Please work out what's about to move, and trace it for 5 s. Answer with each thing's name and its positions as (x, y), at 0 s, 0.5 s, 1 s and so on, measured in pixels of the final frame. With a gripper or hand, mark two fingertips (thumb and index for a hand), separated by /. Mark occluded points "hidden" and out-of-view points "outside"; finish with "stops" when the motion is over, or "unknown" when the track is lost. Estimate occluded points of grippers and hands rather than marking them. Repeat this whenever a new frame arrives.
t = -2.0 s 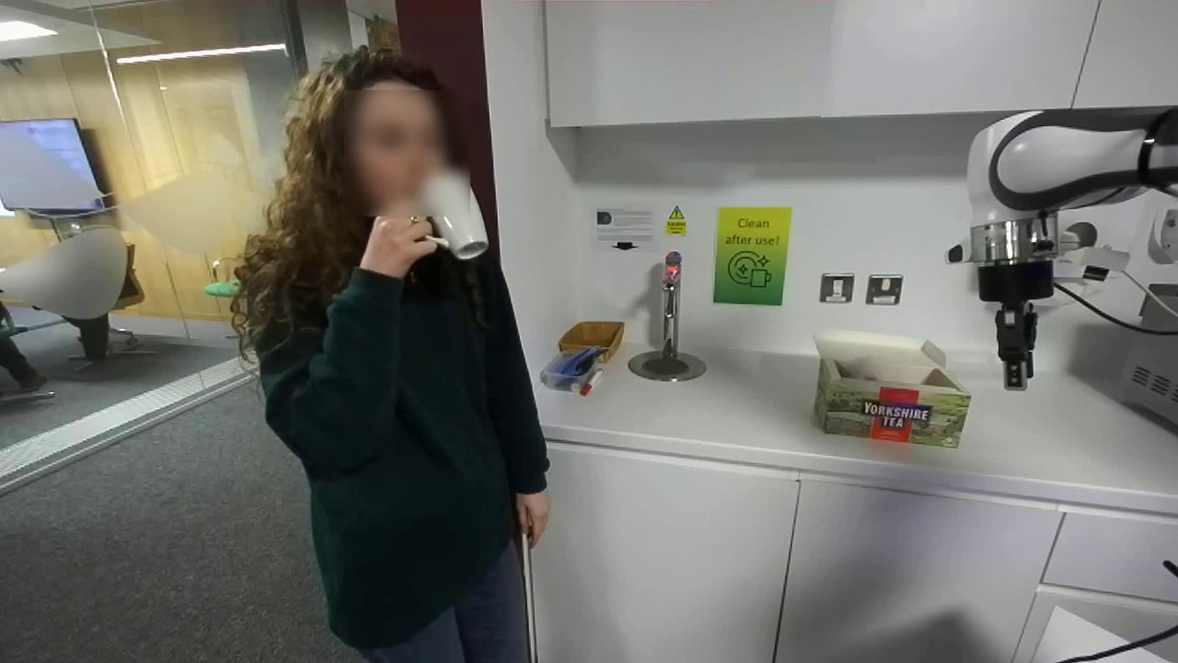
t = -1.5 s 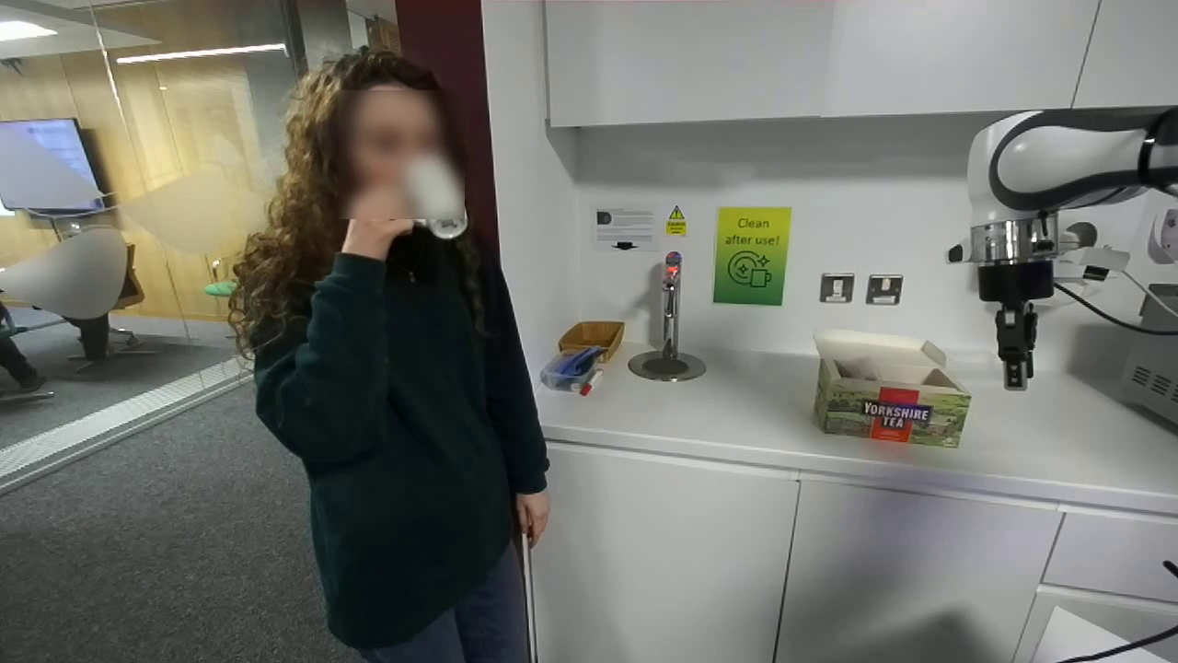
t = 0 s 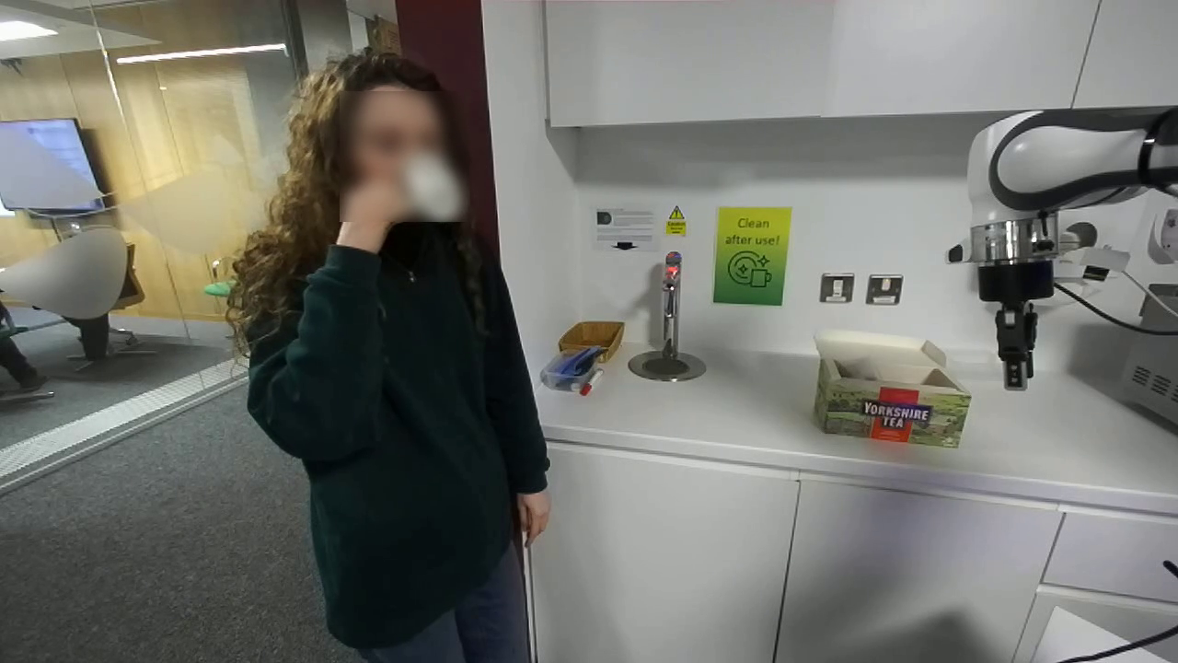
white mug: (429, 188) (435, 199) (461, 257) (485, 336) (488, 352) (491, 367) stops
hand on the left: (392, 179)/(405, 190) (399, 188)/(411, 200) (425, 242)/(433, 256) (452, 320)/(457, 335) (455, 336)/(461, 350) (458, 352)/(465, 365) (461, 356)/(468, 369) stops
gripper: (1022, 377)/(1016, 390) (1022, 377)/(1016, 390) (1022, 377)/(1016, 390) (1020, 378)/(1013, 390) (1006, 376)/(988, 382) (1002, 364)/(965, 364) (1003, 364)/(963, 363) (983, 349)/(942, 343) (970, 347)/(927, 340) (960, 341)/(917, 337) (956, 340)/(913, 337)

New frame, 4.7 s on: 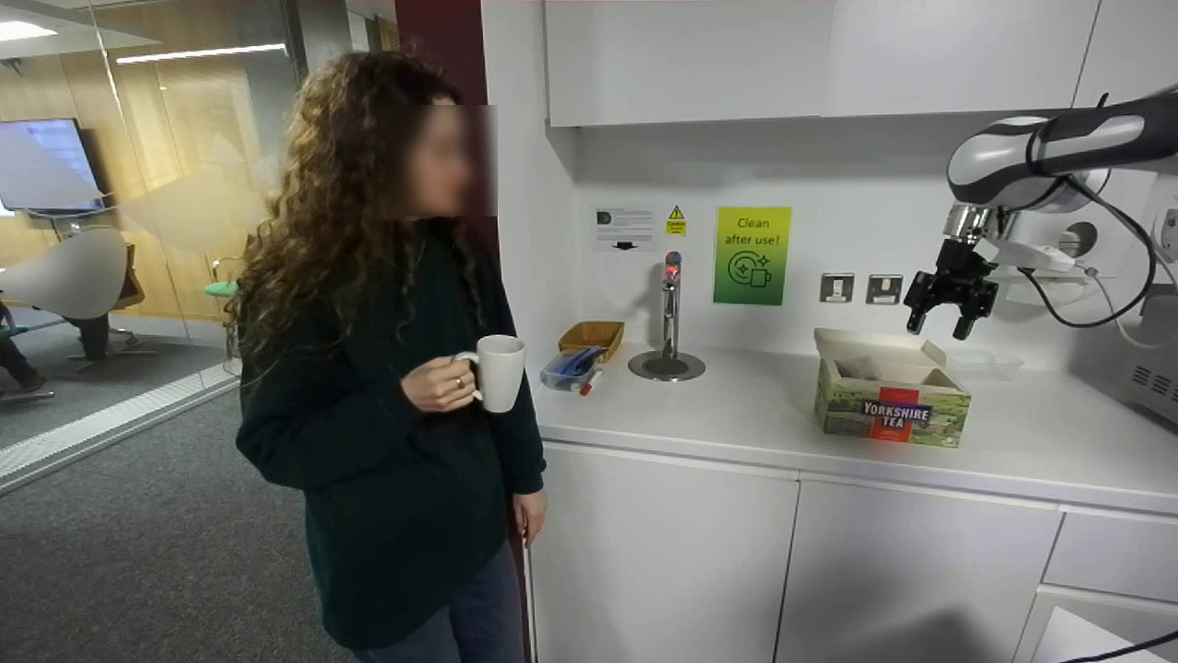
gripper: (958, 338)/(915, 335) (954, 342)/(911, 340) (951, 344)/(908, 343) (950, 345)/(907, 344) (940, 345)/(897, 344) (941, 350)/(897, 349) (934, 343)/(891, 345) (924, 344)/(883, 347) (917, 345)/(878, 350) (915, 345)/(877, 349) (908, 353)/(869, 357)

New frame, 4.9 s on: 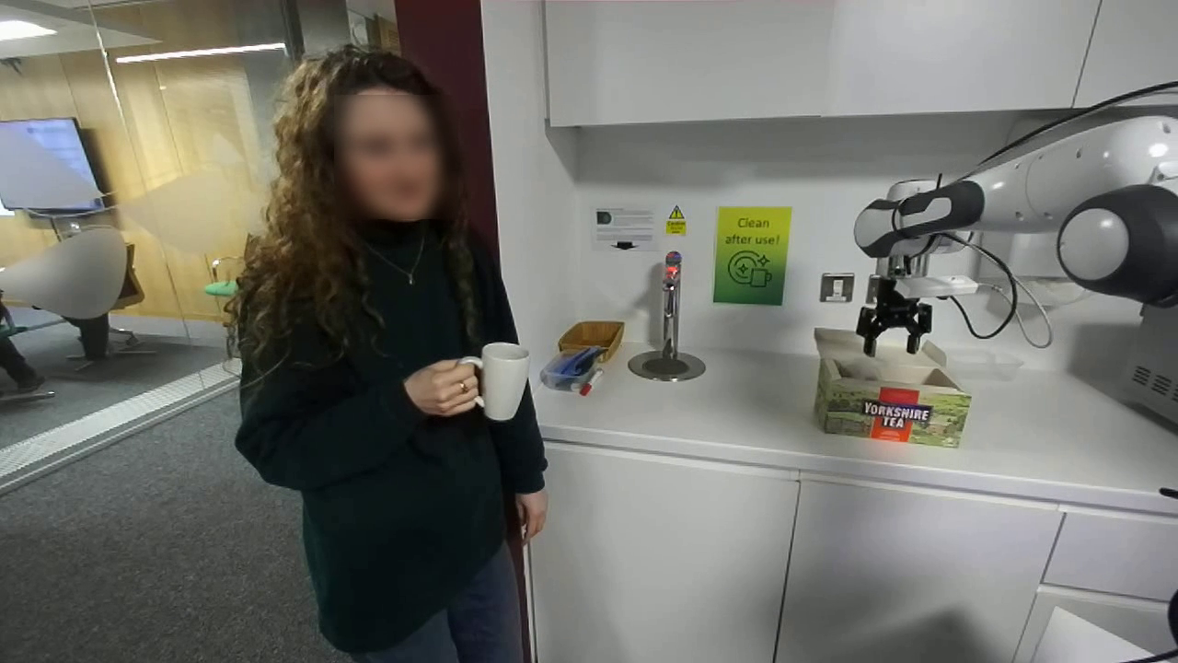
gripper: (911, 352)/(872, 356) (899, 351)/(862, 356) (898, 353)/(861, 358) (897, 355)/(860, 359) (891, 359)/(858, 363) (888, 361)/(861, 364) (893, 357)/(858, 361) (890, 360)/(853, 364) (875, 357)/(841, 360) (864, 358)/(848, 360) (860, 358)/(856, 359)

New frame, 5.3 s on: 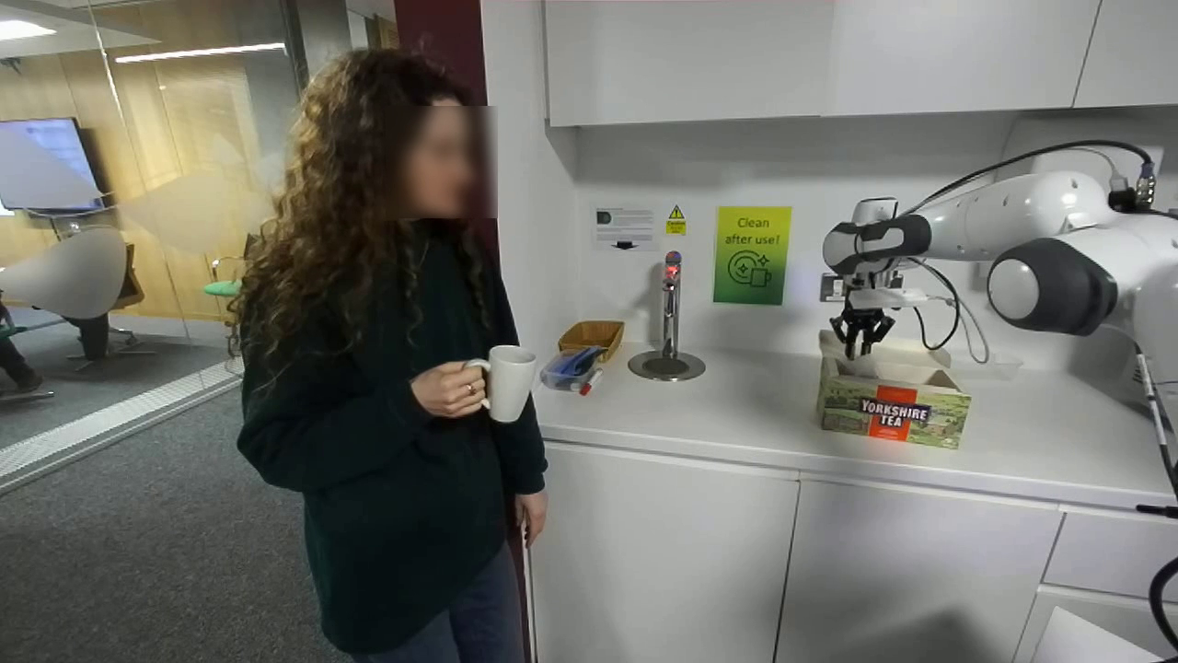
tea bags: (860, 374) (860, 374) (860, 374) (860, 374) (860, 374) (858, 374) (856, 374) (847, 362) (845, 355) (845, 350) (845, 345)
gripper: (864, 358)/(851, 359) (868, 357)/(847, 358) (880, 349)/(840, 351) (889, 362)/(847, 364) (882, 367)/(846, 369) (869, 371)/(856, 372) (856, 366)/(855, 366) (842, 348)/(841, 348) (842, 342)/(842, 342) (854, 328)/(853, 328) (853, 332)/(853, 333)

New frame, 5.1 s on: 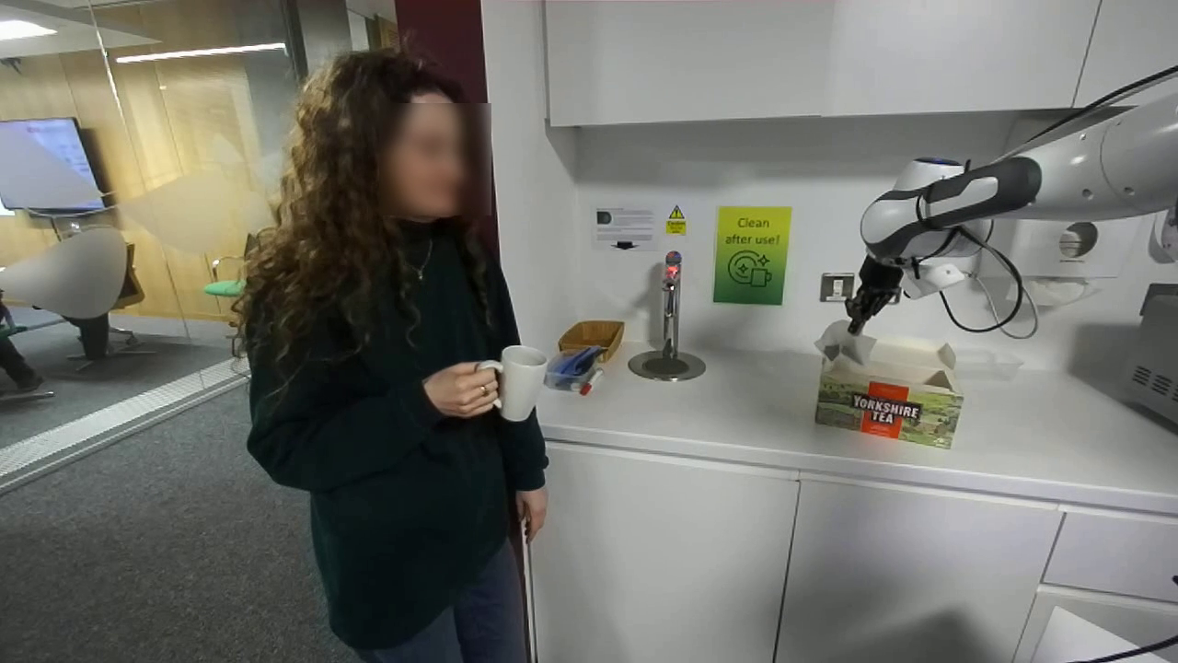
white mug: (519, 383) (550, 368) (600, 351) (607, 353) (610, 359) (617, 364) (609, 367) (611, 368) (601, 375) (599, 360) (597, 342)
tea bags: (845, 344) (840, 343) (829, 336) (825, 335) (831, 343) (828, 335) (822, 322) (819, 314) (821, 310) (813, 307) (805, 305)
hand on the left: (490, 365)/(495, 378) (521, 354)/(529, 367) (575, 339)/(585, 351) (583, 338)/(594, 351) (585, 345)/(595, 357) (593, 348)/(604, 359) (585, 349)/(595, 360) (585, 350)/(596, 361) (574, 360)/(585, 371) (573, 347)/(584, 358) (574, 332)/(585, 341)
gripper: (853, 333)/(853, 333) (852, 334)/(851, 334) (835, 324)/(835, 324) (834, 324)/(833, 324) (837, 333)/(837, 333) (835, 325)/(835, 325) (827, 312)/(827, 312) (823, 301)/(823, 301) (823, 299)/(823, 299) (815, 308)/(815, 308) (809, 296)/(809, 297)

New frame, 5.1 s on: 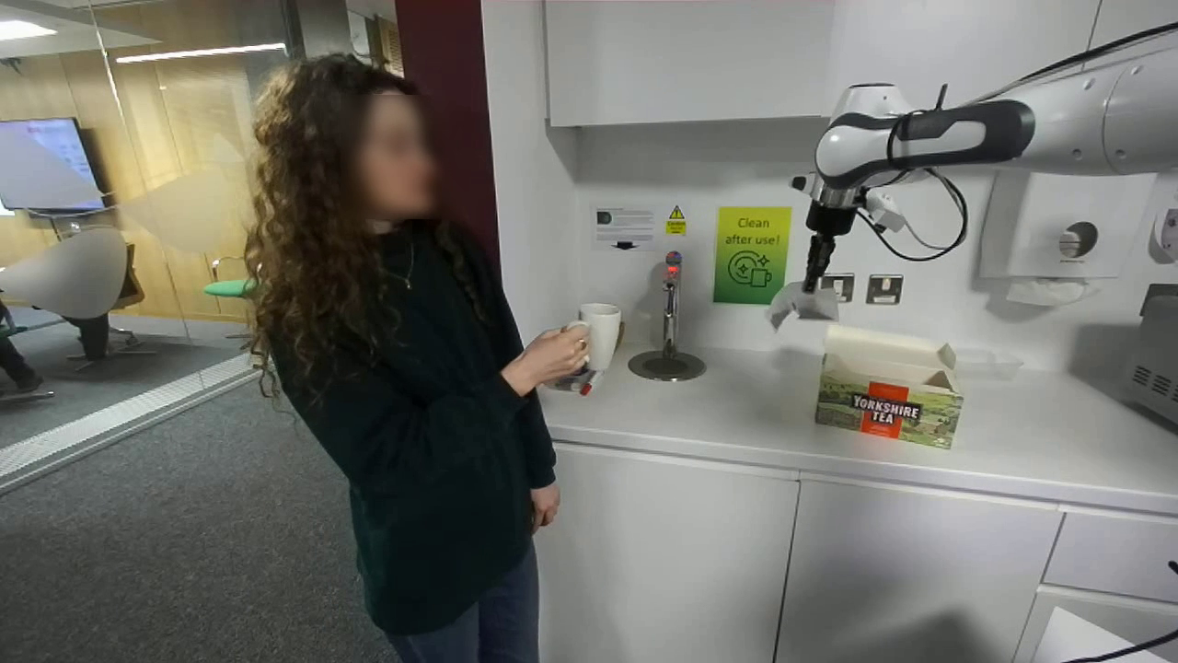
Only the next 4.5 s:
white mug: (596, 337) (599, 348) (602, 355) stops
tea bags: (803, 304) (800, 301) (802, 303) (803, 315) (800, 316) (778, 378) (757, 442) stops
hand on the left: (574, 328)/(585, 337) (579, 336)/(590, 346) (582, 343)/(593, 352) (581, 344)/(592, 355) stops
gripper: (808, 293)/(808, 293) (806, 282)/(806, 283) (806, 292)/(805, 292) (811, 308)/(811, 308) (808, 309)/(808, 309) (785, 300)/(786, 301) stops

